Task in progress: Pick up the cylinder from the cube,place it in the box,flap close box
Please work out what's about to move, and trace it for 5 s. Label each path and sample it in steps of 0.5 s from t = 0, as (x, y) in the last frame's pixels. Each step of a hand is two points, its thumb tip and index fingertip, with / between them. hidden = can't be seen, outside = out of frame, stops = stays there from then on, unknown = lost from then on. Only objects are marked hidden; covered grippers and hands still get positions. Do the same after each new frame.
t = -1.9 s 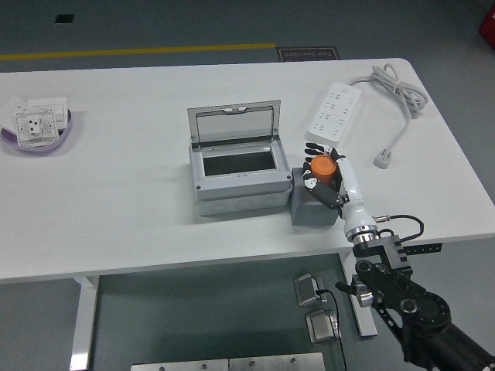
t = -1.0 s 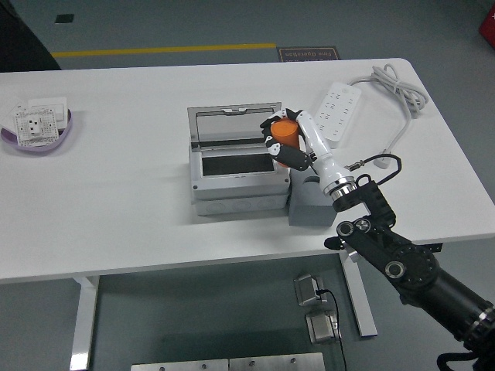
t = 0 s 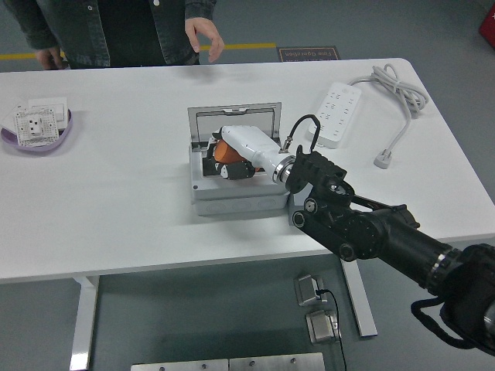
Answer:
transparent box lid: (235, 124) (235, 124) (235, 124) (235, 124) (235, 124) (235, 131) (238, 157) stops
white and black robot hand: (217, 165)/(210, 145) (210, 171)/(198, 128) (205, 161)/(204, 107) (210, 118)/(219, 63) (230, 127)/(236, 82) (210, 153)/(207, 104) (218, 179)/(213, 134) (222, 179)/(221, 134) (306, 135)/(320, 96) (393, 129)/(406, 102) (426, 135)/(432, 113)
human hand on the right: (197, 51)/(211, 61) (230, 107)/(237, 124) (228, 110)/(237, 131) (229, 109)/(237, 133) (230, 105)/(236, 132) (229, 102)/(236, 131) (229, 98)/(235, 127) (229, 98)/(235, 128) (112, 68)/(120, 79) outside outside
human hand on the left: (60, 67)/(51, 73) (133, 32)/(135, 38) (136, 46)/(135, 52) outside outside outside outside outside outside outside outside

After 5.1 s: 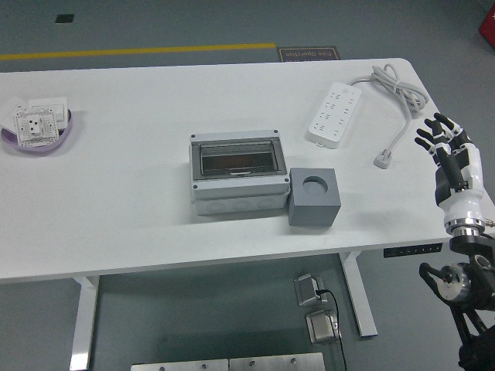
white and black robot hand: (430, 137)/(435, 115) (438, 130)/(442, 114) (448, 124)/(454, 110) (457, 119)/(466, 106) (462, 120)/(472, 105) (461, 120)/(473, 108) (460, 121)/(474, 110) (425, 117)/(441, 104) (379, 117)/(389, 102) (356, 124)/(363, 110) (344, 133)/(346, 120)

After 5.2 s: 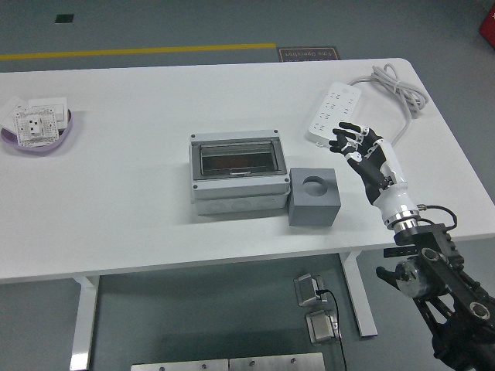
transparent box lid: (238, 158) (238, 158) (238, 158) (238, 158) (237, 146) (236, 127) (235, 124) stops
white and black robot hand: (339, 136)/(340, 124) (355, 138)/(354, 126) (375, 134)/(376, 122) (388, 128)/(389, 117) (387, 126)/(386, 115) (388, 125)/(387, 114) (391, 124)/(390, 113) (398, 119)/(397, 107) (402, 113)/(401, 101) (408, 113)/(407, 101) (409, 114)/(408, 102)
human hand on the right: outside outside outside (233, 68)/(247, 92) (242, 122)/(238, 150) (238, 125)/(236, 136) (224, 152)/(232, 167) (200, 148)/(216, 165) (198, 151)/(208, 166) (209, 159)/(201, 174) (206, 161)/(183, 173)

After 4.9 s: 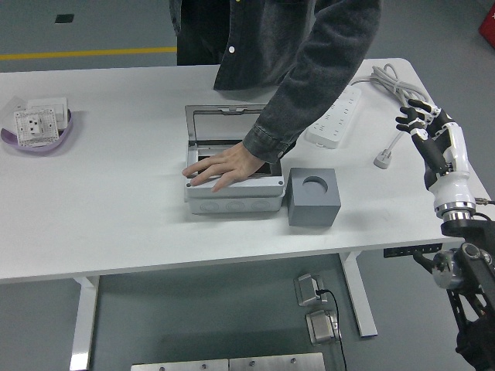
white and black robot hand: (409, 113)/(408, 101) (406, 117)/(406, 105) (405, 118)/(405, 107) (404, 120)/(404, 109) (406, 122)/(406, 110) (408, 121)/(408, 110) (411, 122)/(411, 111) (387, 126)/(396, 115) (343, 138)/(374, 112) (317, 151)/(350, 121) (303, 158)/(326, 130)
human hand on the right: (206, 161)/(183, 173) (206, 161)/(183, 173) (206, 161)/(184, 173) (206, 161)/(185, 174) (239, 161)/(225, 173) (321, 161)/(324, 172) (310, 135)/(336, 130) (199, 40)/(212, 41) outside outside outside

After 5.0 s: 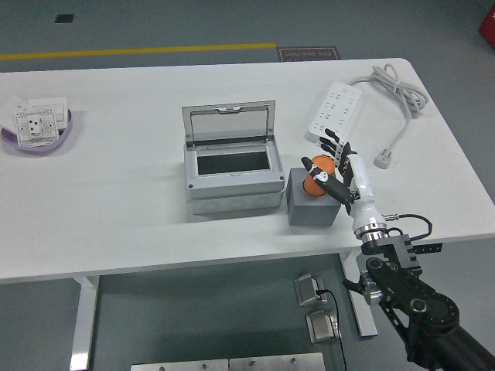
orange cylinder: (319, 175) (319, 175) (319, 175) (318, 175) (316, 173) (312, 158) (276, 142) (243, 148) (234, 154) (235, 159) (237, 162)
white and black robot hand: (303, 158)/(326, 130) (295, 163)/(314, 136) (292, 167)/(310, 140) (293, 169)/(307, 143) (300, 163)/(300, 146) (295, 145)/(293, 135) (254, 140)/(250, 130) (225, 158)/(218, 138) (217, 165)/(201, 139) (213, 166)/(202, 122) (211, 138)/(213, 82)
human hand on the right: outside outside outside outside outside outside (224, 72)/(225, 81) (221, 112)/(219, 128) (221, 113)/(220, 133) stops
human hand on the left: outside outside outside outside outside (48, 68)/(40, 73) (87, 66)/(82, 71) outside outside outside outside

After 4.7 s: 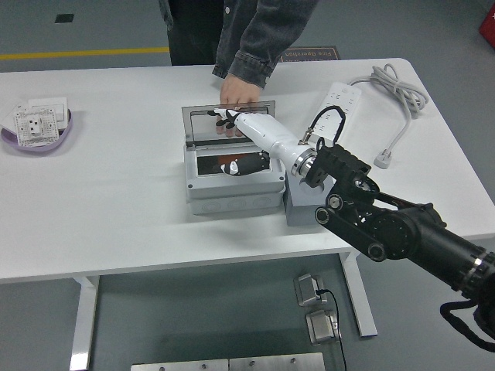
transparent box lid: (229, 124) (229, 124) (229, 124) (230, 134) (234, 156) (237, 162) stops
white and black robot hand: (213, 168)/(208, 113) (210, 117)/(217, 62) (226, 127)/(231, 83) (231, 157)/(227, 113) (222, 184)/(213, 141) (240, 170)/(235, 126) (276, 137)/(282, 94) (366, 113)/(385, 79) (435, 97)/(455, 74) (445, 96)/(465, 78) (443, 99)/(463, 82)
human hand on the right: (221, 111)/(220, 134) (221, 111)/(220, 134) (221, 110)/(219, 134) (221, 109)/(219, 133) (220, 108)/(219, 133) (217, 106)/(222, 131) (77, 59)/(87, 71) outside outside outside outside

